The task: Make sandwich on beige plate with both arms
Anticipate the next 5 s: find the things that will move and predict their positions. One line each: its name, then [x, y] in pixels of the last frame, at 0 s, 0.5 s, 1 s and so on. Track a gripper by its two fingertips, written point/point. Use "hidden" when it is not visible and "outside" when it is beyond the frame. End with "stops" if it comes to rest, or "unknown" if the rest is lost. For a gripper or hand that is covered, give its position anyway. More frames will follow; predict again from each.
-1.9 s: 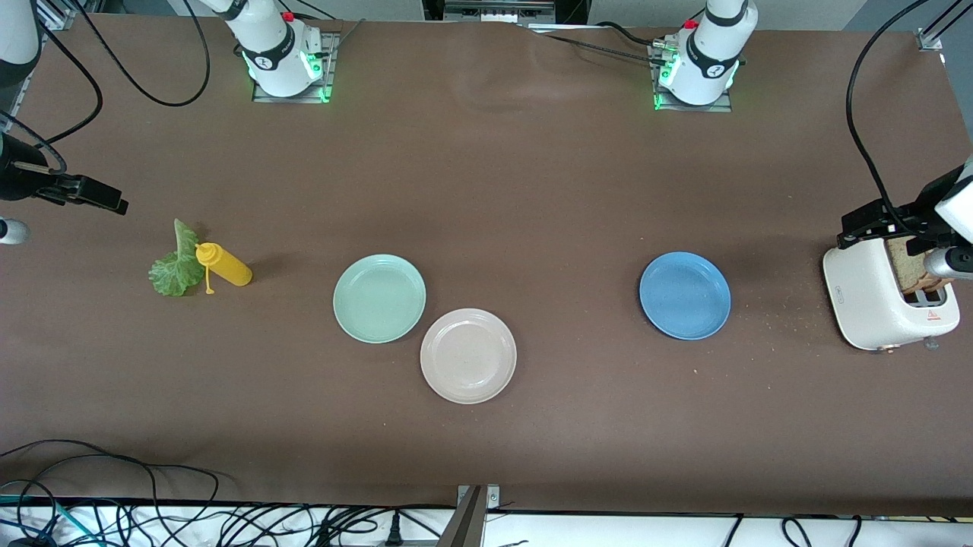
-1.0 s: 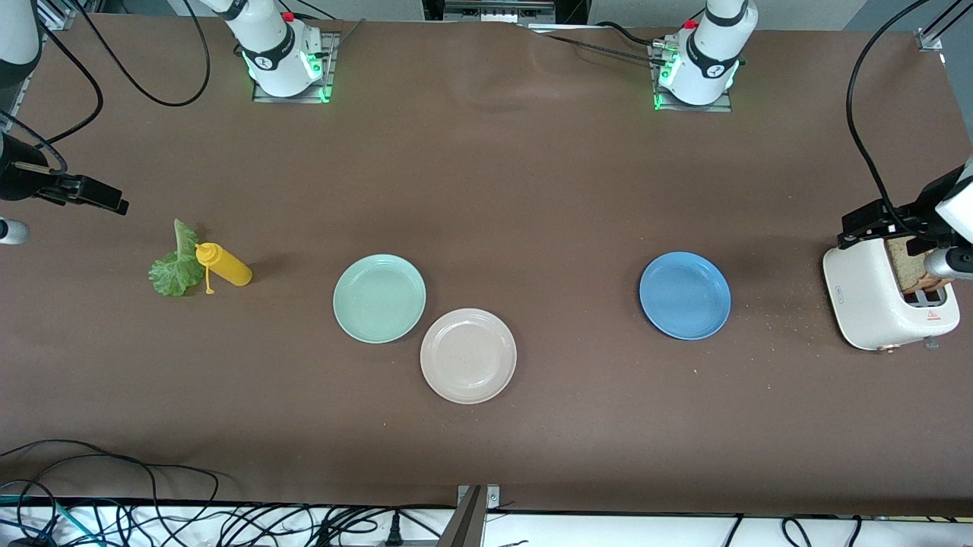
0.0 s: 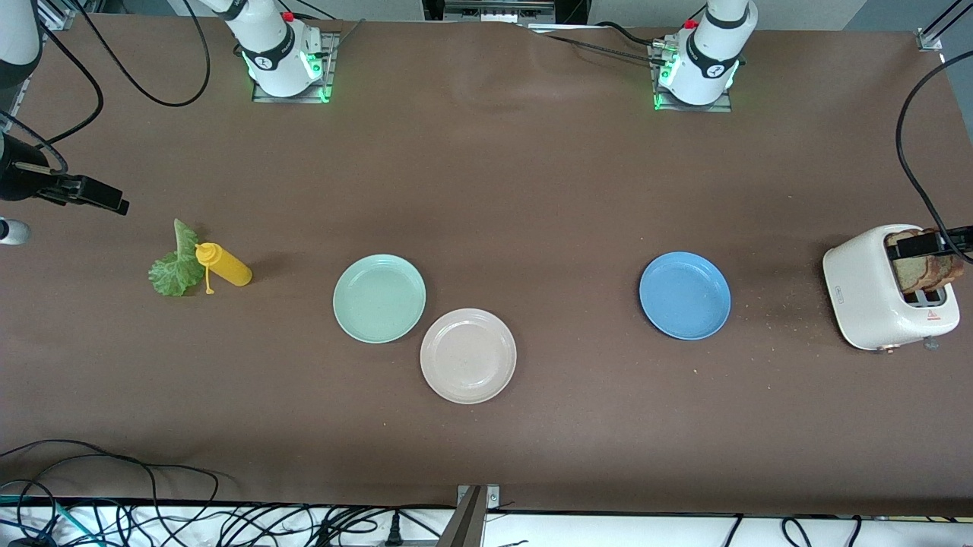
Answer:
small bread slice: [908, 263] [908, 263] [908, 263] [908, 263] [908, 263] [909, 263] [919, 266] [851, 270] [733, 273] [616, 277] [558, 304]
robot's left gripper: [889, 253]/[944, 247] [899, 256]/[951, 251] [901, 261]/[950, 255] [897, 265]/[945, 259] [897, 264]/[932, 259] [916, 258]/[923, 258] [935, 258]/[939, 258] [921, 261]/[925, 261] [753, 275]/[756, 275] [638, 278]/[640, 277] [559, 295]/[560, 295]

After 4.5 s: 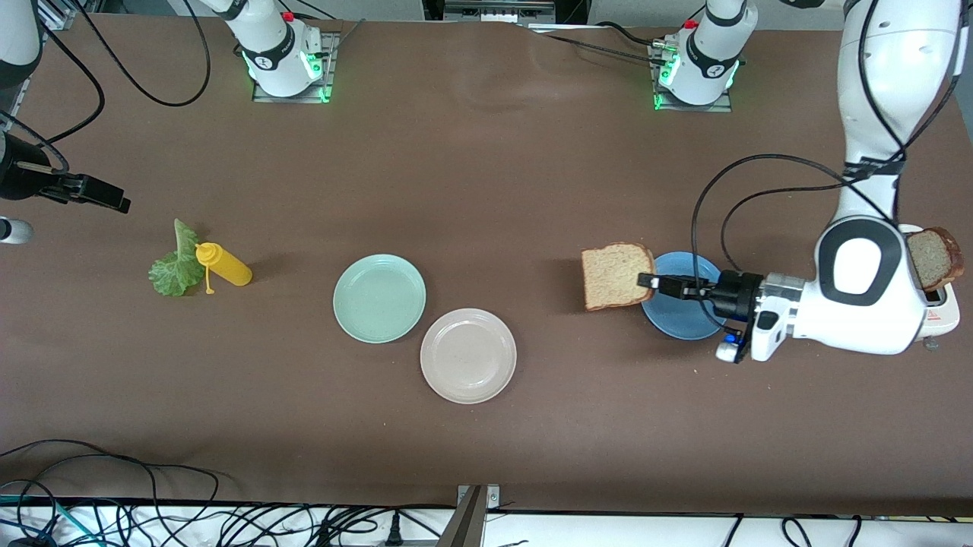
small bread slice: [617, 277] [559, 303] [502, 330] [484, 341] [475, 349] [477, 353] stops
robot's left gripper: [640, 278]/[641, 277] [560, 294]/[562, 294] [523, 326]/[524, 326] [493, 342]/[495, 342] [492, 342]/[496, 341] [492, 347]/[507, 344] [507, 359]/[524, 355] [537, 369]/[560, 360] [597, 355]/[633, 347] [663, 324]/[707, 317] [696, 311]/[742, 301]
robot's right gripper: [69, 199]/[124, 207] [69, 199]/[124, 207] [69, 198]/[124, 207] [69, 198]/[124, 207] [69, 198]/[125, 207] [69, 199]/[125, 207] [68, 199]/[123, 208] [56, 210]/[110, 223] [89, 232]/[135, 246] [123, 253]/[165, 265] [148, 250]/[186, 262]

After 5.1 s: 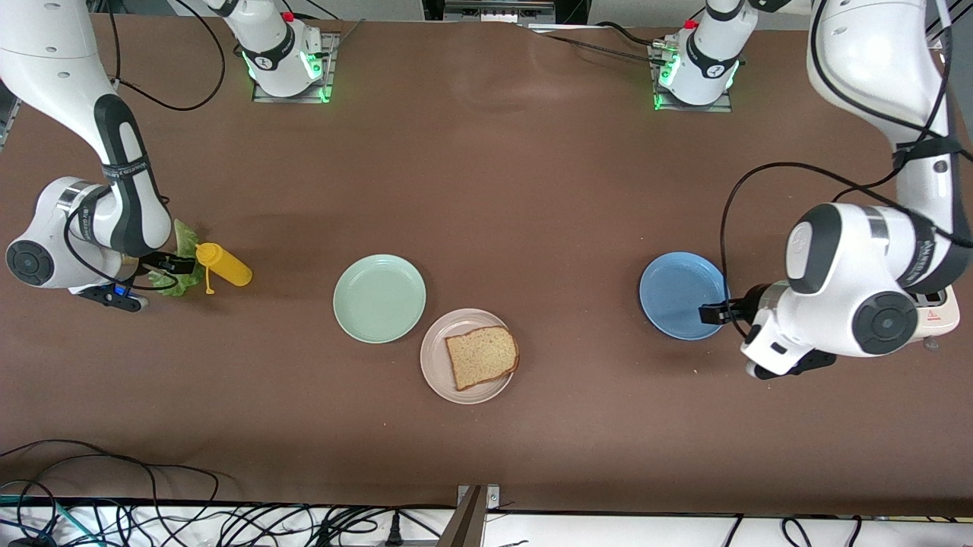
green lettuce leaf: [176, 264] [176, 264] [170, 266] [154, 266] [120, 251] [235, 266] [399, 289] [445, 315] [472, 331] [484, 341] [482, 349]
robot's left gripper: [704, 308]/[751, 298] [735, 279]/[784, 272] [751, 274]/[801, 267] [769, 280]/[818, 271] [772, 280]/[823, 271] [774, 280]/[825, 271] [808, 281]/[863, 269] [872, 272]/[928, 260] [894, 267]/[951, 256] [924, 262]/outside [954, 261]/outside
robot's right gripper: [151, 250]/[189, 262] [161, 253]/[196, 264] [171, 258]/[185, 262] [159, 263]/[164, 264] [124, 244]/[129, 244] [234, 256]/[240, 255] [380, 269]/[384, 266] [433, 307]/[436, 303] [465, 328]/[468, 325] [474, 340]/[477, 337] [472, 352]/[481, 341]

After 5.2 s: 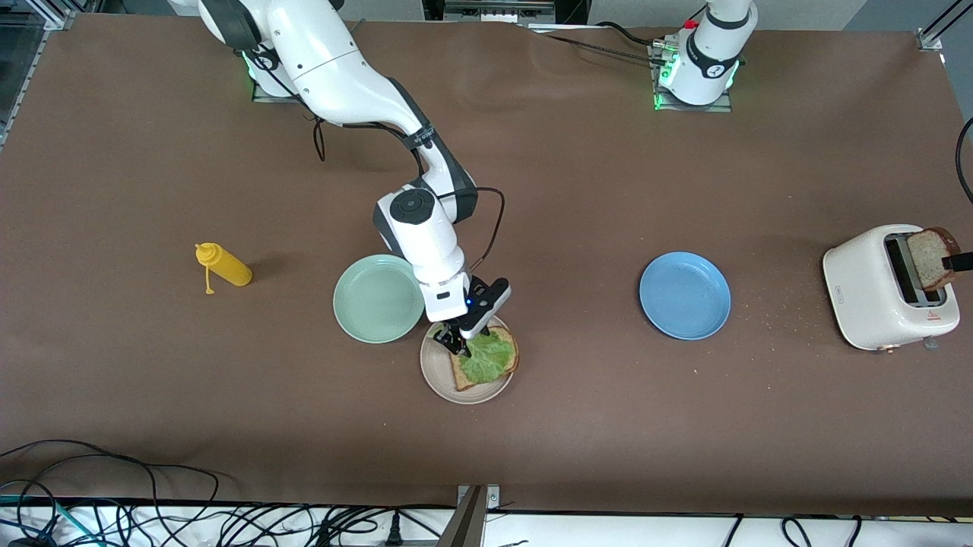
yellow mustard bottle: [225, 264] [225, 264] [225, 264] [225, 264] [225, 264] [225, 264] [225, 264] [225, 264] [225, 264] [231, 278] [270, 292]
robot's left gripper: [947, 263]/outside [928, 267]/outside [926, 268]/outside [915, 267]/[965, 260] [915, 264]/[965, 257] [907, 263]/[956, 257] [907, 263]/[956, 257] [906, 262]/[953, 257] [911, 255]/[947, 254] [926, 254]/[932, 254] [941, 257]/[947, 257]
robot's right gripper: [469, 355]/[484, 337] [452, 357]/[480, 328] [349, 328]/[391, 296] [156, 273]/[205, 250] [102, 237]/[144, 220] [142, 246]/[167, 216] [162, 259]/[176, 220] [196, 282]/[208, 243] [218, 293]/[228, 254] [244, 289]/[248, 269] [270, 314]/[273, 302]

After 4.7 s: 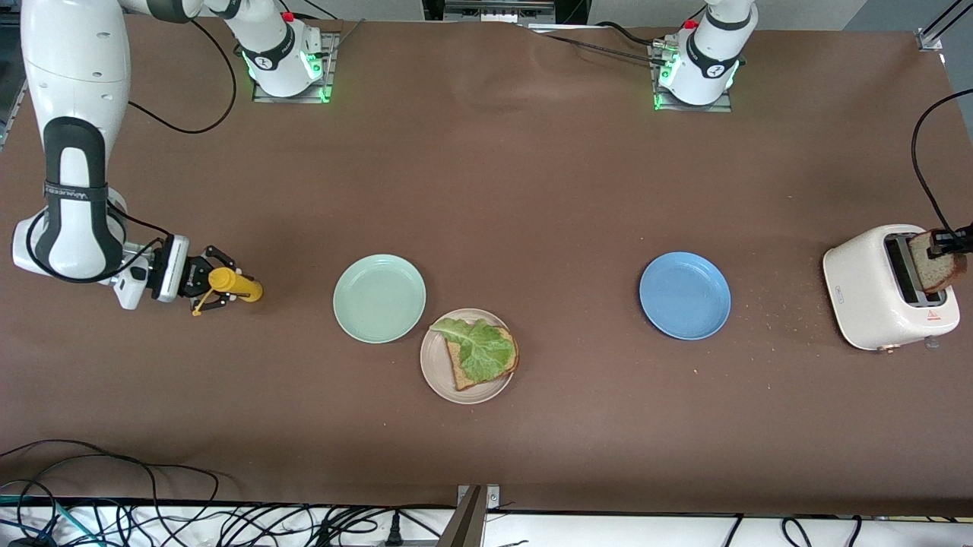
large bread slice: [937, 263] [938, 265] [940, 266] [936, 268] [919, 277] [860, 276] [791, 281] [676, 293] [569, 316] [503, 336] [480, 349]
yellow mustard bottle: [234, 284] [292, 297] [346, 304] [380, 295] [389, 304] [385, 307] [325, 307] [239, 298] [204, 271] [221, 249] [230, 251]
robot's left gripper: [932, 255]/[939, 255] [942, 258]/[947, 258] [943, 258]/[948, 258] [949, 257]/[953, 257] [930, 264]/[934, 264] [861, 266]/[864, 266] [810, 269]/[812, 269] [687, 283]/[688, 283] [577, 305]/[579, 305] [509, 326]/[510, 326] [480, 339]/[482, 339]
robot's right gripper: [249, 295]/[252, 280] [288, 322]/[291, 311] [334, 312]/[337, 304] [376, 297]/[380, 291] [377, 309]/[380, 303] [377, 312]/[379, 306] [333, 319]/[337, 312] [234, 301]/[240, 293] [212, 274]/[213, 266] [238, 250]/[238, 242] [250, 259]/[250, 251]

